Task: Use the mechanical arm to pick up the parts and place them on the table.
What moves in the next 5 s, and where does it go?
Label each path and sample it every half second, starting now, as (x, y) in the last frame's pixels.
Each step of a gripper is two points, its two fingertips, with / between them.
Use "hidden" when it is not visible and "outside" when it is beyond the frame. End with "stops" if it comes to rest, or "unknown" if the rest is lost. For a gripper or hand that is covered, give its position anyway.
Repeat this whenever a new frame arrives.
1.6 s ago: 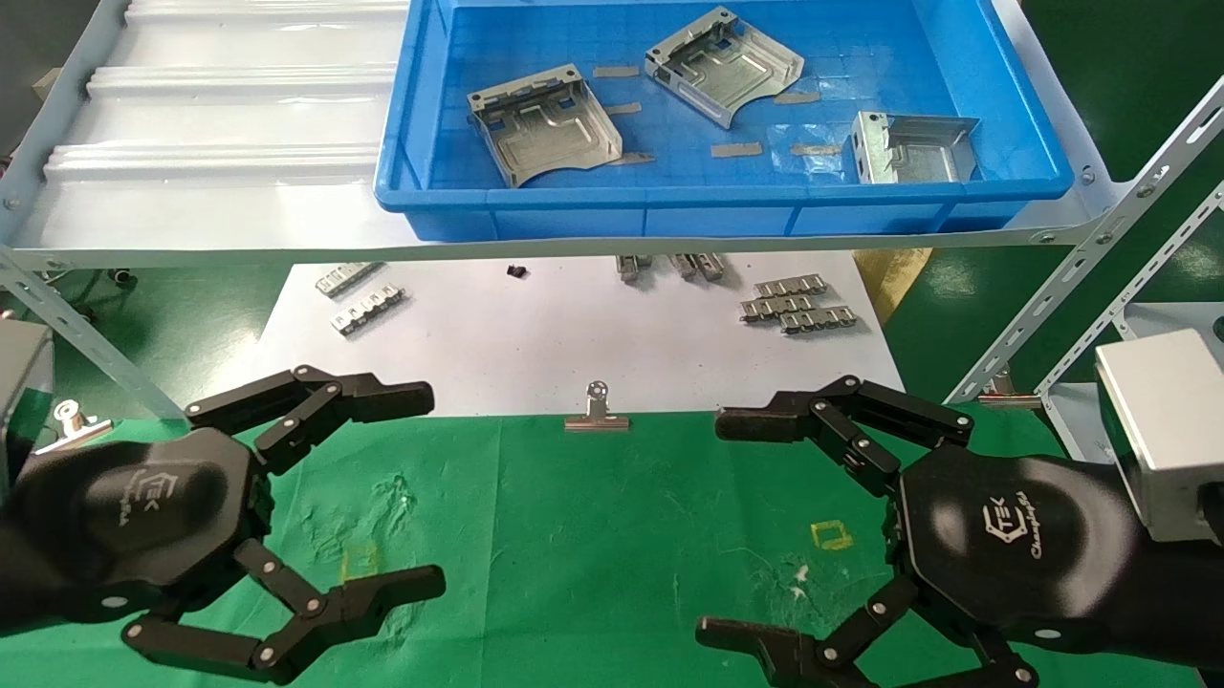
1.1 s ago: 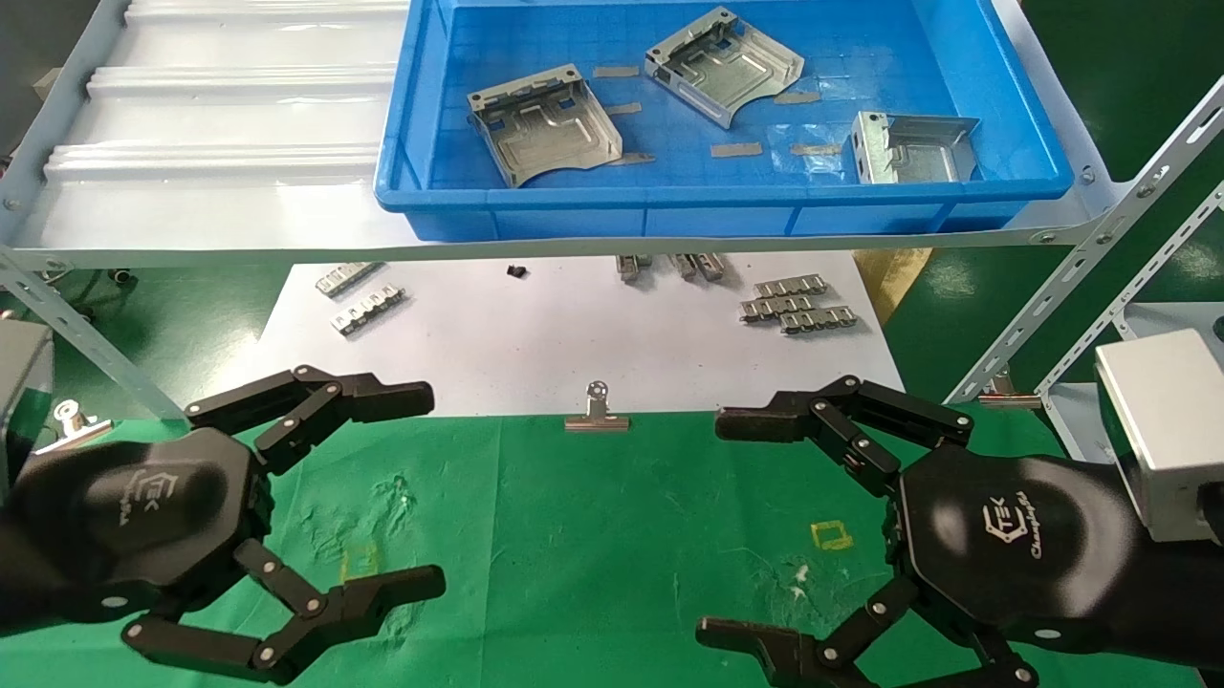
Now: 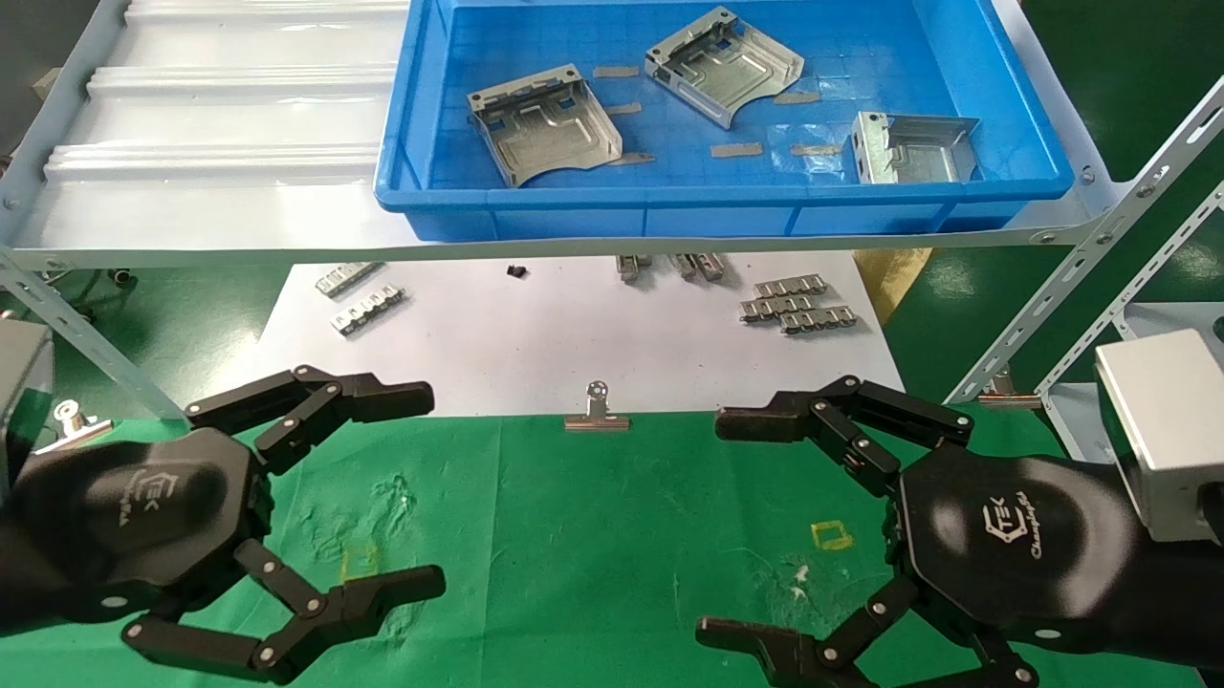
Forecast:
left gripper: (430, 398)/(442, 579) (445, 416)/(454, 549) (459, 434)/(467, 519) (467, 456)/(472, 490) (467, 466)/(469, 480) (467, 466)/(469, 480) (467, 466)/(469, 480) (467, 461)/(471, 485) (461, 438)/(469, 515) (448, 412)/(459, 554) (434, 400)/(445, 576)
right gripper: (719, 422)/(698, 631) (719, 422)/(698, 631) (719, 422)/(698, 631) (719, 422)/(698, 631) (719, 422)/(698, 631) (719, 376)/(692, 572) (718, 113)/(677, 220) (719, 23)/(659, 93) (722, 47)/(654, 106) (709, 62)/(656, 98) (679, 73)/(653, 89)

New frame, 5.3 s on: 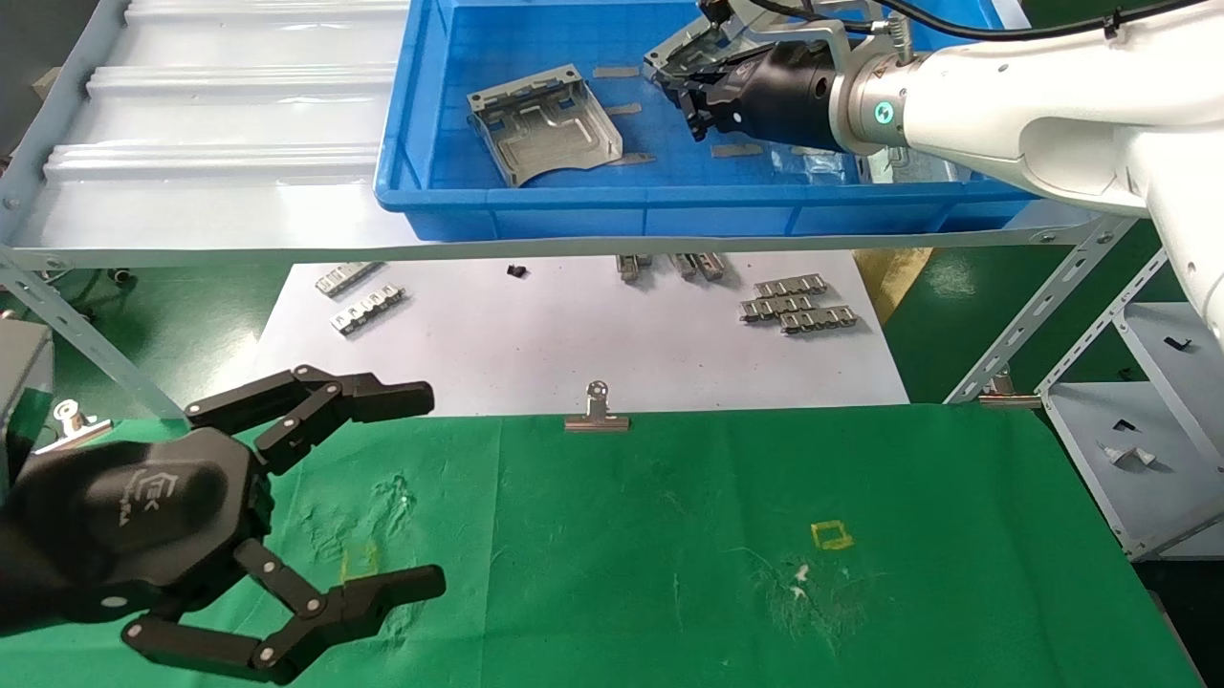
square metal bracket: (721, 63) (719, 0) (715, 0) (809, 138) (838, 430) (836, 466) (835, 499) (830, 516) stops
right gripper: (665, 75)/(658, 80) (669, 8)/(662, 15) (681, 23)/(673, 32) (771, 203)/(769, 214) (820, 499)/(818, 508) (819, 523)/(817, 531) (822, 547)/(820, 555) (827, 547)/(828, 568) (822, 501)/(825, 558) (818, 443)/(812, 537) (783, 415)/(768, 524)

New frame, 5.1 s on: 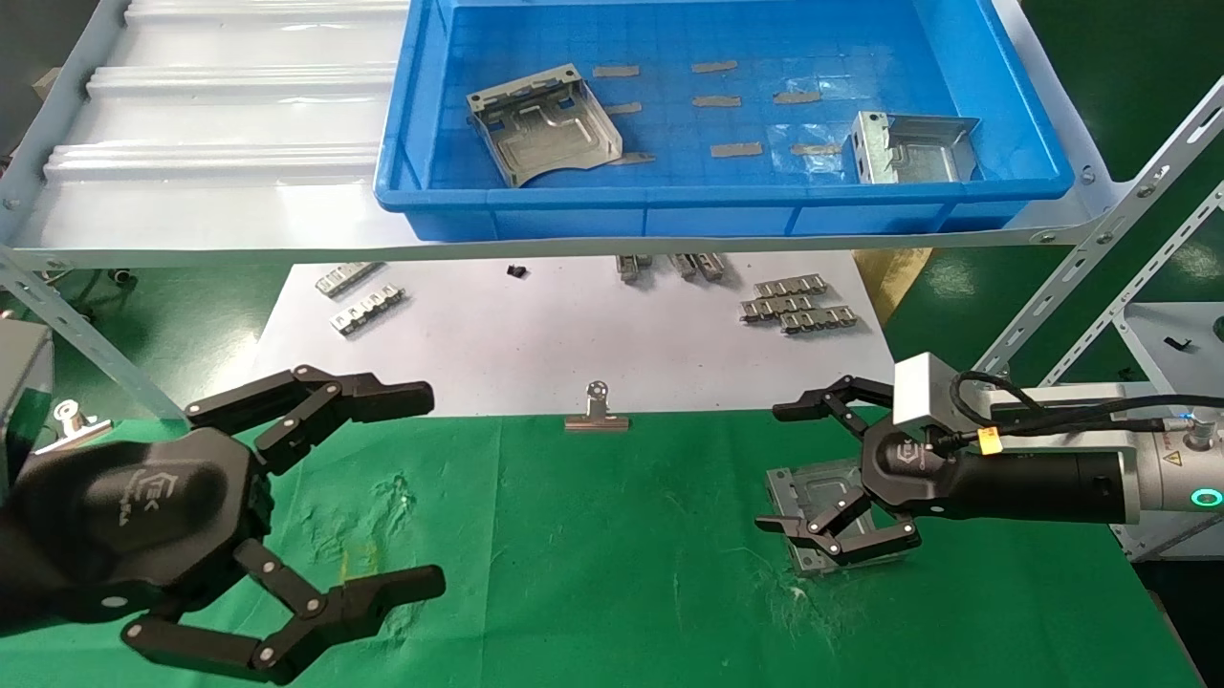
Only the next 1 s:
right gripper: (775, 411)/(757, 522) (744, 396)/(721, 516) (731, 392)/(706, 539)

